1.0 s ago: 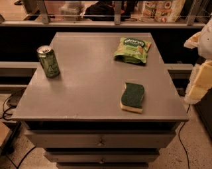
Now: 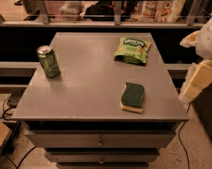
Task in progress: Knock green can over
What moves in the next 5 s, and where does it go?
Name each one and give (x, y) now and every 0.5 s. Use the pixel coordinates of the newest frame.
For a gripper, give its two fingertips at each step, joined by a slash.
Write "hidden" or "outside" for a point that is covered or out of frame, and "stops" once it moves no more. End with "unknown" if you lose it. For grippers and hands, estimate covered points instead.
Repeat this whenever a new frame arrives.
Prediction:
green soda can: (48, 62) (48, 62) (48, 62) (48, 62) (48, 62) (48, 62) (48, 62) (48, 62) (48, 62) (50, 61) (58, 57)
robot gripper: (183, 100)/(181, 44) (155, 95)/(155, 42) (124, 87)/(125, 38) (120, 87)/(122, 39) (107, 85)/(112, 40) (79, 82)/(86, 42) (63, 81)/(72, 43) (50, 79)/(61, 43) (39, 75)/(51, 42) (37, 73)/(45, 44) (45, 67)/(52, 41)

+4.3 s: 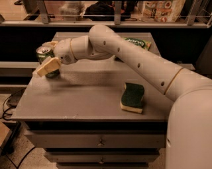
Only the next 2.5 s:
green soda can: (48, 62) (55, 58) (62, 55) (68, 53) (71, 56) (74, 58)
robot gripper: (34, 75)/(42, 45) (42, 69)/(49, 42) (50, 63)/(56, 39) (57, 60)/(61, 38) (62, 64)/(62, 43) (66, 67)/(63, 47)

